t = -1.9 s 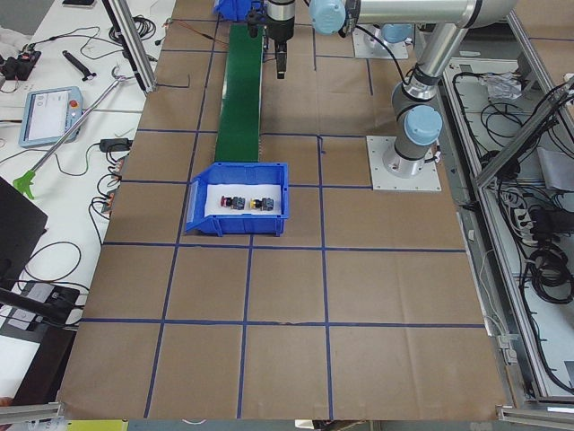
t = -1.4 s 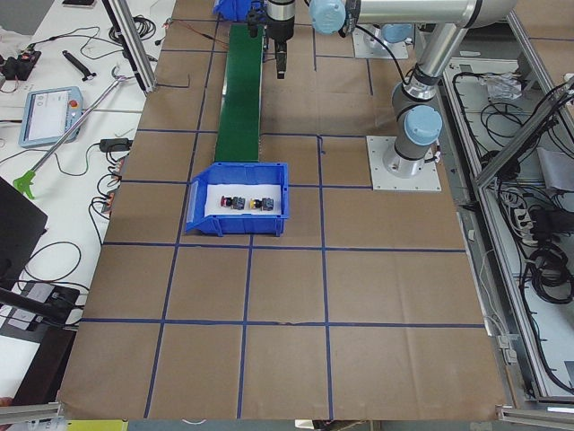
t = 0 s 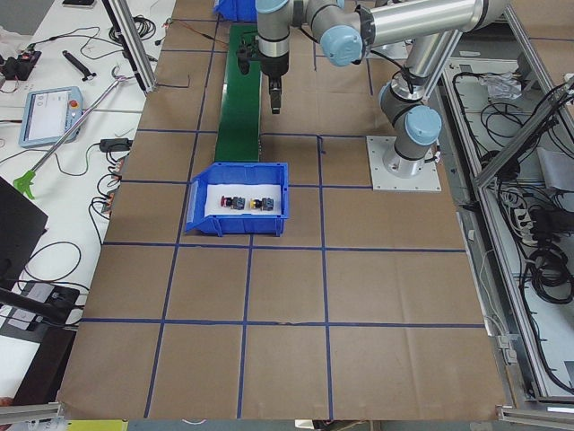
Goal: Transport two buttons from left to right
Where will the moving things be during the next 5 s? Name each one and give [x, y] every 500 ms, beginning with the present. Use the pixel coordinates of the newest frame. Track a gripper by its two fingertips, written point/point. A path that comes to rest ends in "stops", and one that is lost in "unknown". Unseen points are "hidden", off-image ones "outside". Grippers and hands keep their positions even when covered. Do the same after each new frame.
yellow push button: [262, 205] [262, 205] [262, 205] [262, 205] [262, 205] [262, 205] [262, 205] [262, 205] [262, 205] [260, 200] [254, 188]
robot's left gripper: [276, 113]/[275, 93] [286, 155]/[284, 132] [289, 180]/[287, 157] [282, 196]/[281, 173] [273, 204]/[273, 181] [271, 209]/[271, 186] [269, 214]/[269, 191] [267, 216]/[267, 193] [265, 214]/[265, 194] [264, 209]/[264, 199] [262, 201]/[262, 191]

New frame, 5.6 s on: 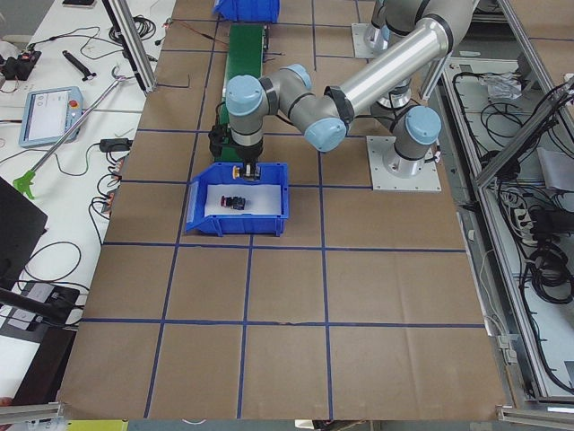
yellow push button: [247, 173] [243, 143] [239, 118] [239, 124] [239, 128] [239, 127] [240, 126] [240, 121] hidden hidden hidden
robot's left gripper: [251, 179]/[251, 168] [242, 144]/[243, 135] [244, 123]/[246, 114] [244, 126]/[244, 118] [243, 135]/[243, 127] [242, 136]/[242, 126] [240, 127]/[240, 108] [249, 114]/[249, 95] [246, 140]/[246, 119] [250, 180]/[251, 157] [245, 196]/[246, 172]

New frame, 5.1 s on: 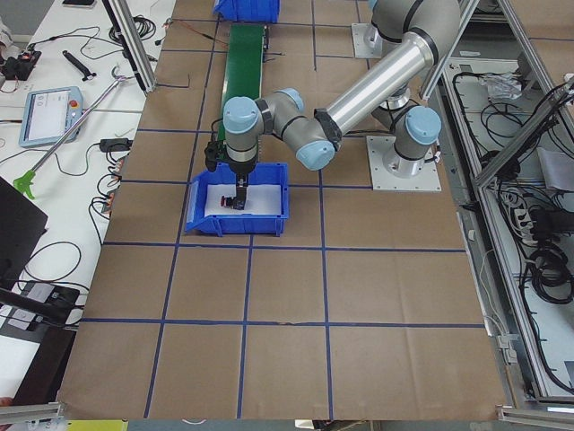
yellow push button: hidden hidden [242, 98] [242, 94] [242, 89] [243, 85] hidden hidden hidden hidden hidden
red push button: [233, 203] [233, 203] [233, 203] [233, 203] [233, 202] [233, 196] [237, 174] [241, 152] [245, 129] [248, 122] [241, 131]
robot's left gripper: [243, 198]/[244, 174] [235, 205]/[237, 182] [230, 210]/[233, 188] [227, 215]/[230, 193] [227, 212]/[229, 196] [227, 202]/[228, 194] [228, 184]/[229, 175] [231, 166]/[231, 157] [241, 138]/[240, 130] [246, 129]/[245, 122] [237, 140]/[237, 133]
robot's right gripper: outside outside outside outside outside outside outside [285, 3]/outside [273, 12]/[272, 1] [261, 25]/[260, 15] [251, 33]/[251, 25]

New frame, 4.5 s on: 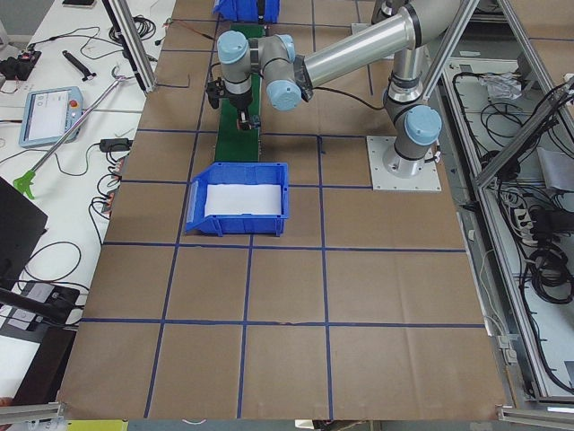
yellow push button: hidden hidden hidden hidden hidden hidden [246, 48] [246, 47] [246, 44] [246, 40] [243, 28]
red push button: [248, 122] [242, 131] [236, 138] [236, 136] [237, 133] [237, 131] [237, 127] [238, 123] [238, 119] [239, 115] [239, 110]
robot's left gripper: [246, 129]/[245, 122] [237, 139]/[237, 133] [233, 144]/[233, 137] [233, 142]/[233, 136] [231, 140]/[233, 124] [245, 122]/[246, 103] [269, 93]/[268, 74] [283, 81]/[281, 63] stops
robot's right gripper: [261, 24]/[261, 14] [251, 33]/[251, 25] [252, 35]/[252, 27] [251, 34]/[252, 25] [250, 35]/[251, 27] [247, 40]/[248, 31] [247, 42]/[248, 34] [248, 46]/[249, 38] [248, 47]/[249, 38] [249, 46]/[250, 37] [247, 38]/[247, 33]

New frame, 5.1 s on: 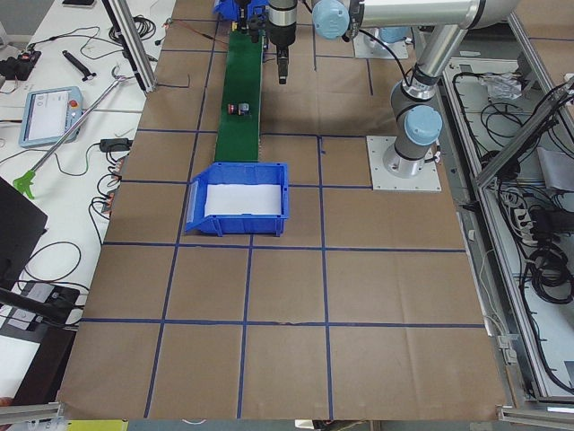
red push button: [239, 109] [239, 105] [240, 101] [240, 97] [240, 94] [241, 90] [241, 86] [241, 83] [242, 79] [242, 75] [242, 71]
robot's right gripper: [245, 33]/[245, 28] outside outside outside [265, 0]/outside [266, 4]/outside [266, 4]/outside outside outside outside [249, 5]/outside

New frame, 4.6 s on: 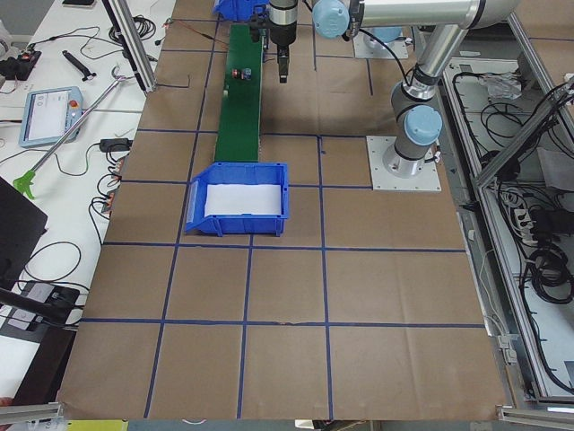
red push button: [242, 74] [242, 70] [242, 66] [242, 63] [243, 59] [243, 55] [244, 52] [244, 49] [245, 45] [245, 42] [245, 39]
robot's right gripper: outside [249, 6]/outside [249, 9]/outside [249, 11]/outside [249, 15]/[251, 4] [248, 18]/[251, 7] [248, 22]/[250, 13] [247, 28]/[249, 18] [246, 36]/[248, 26] [247, 43]/[248, 32] [249, 46]/[250, 35]

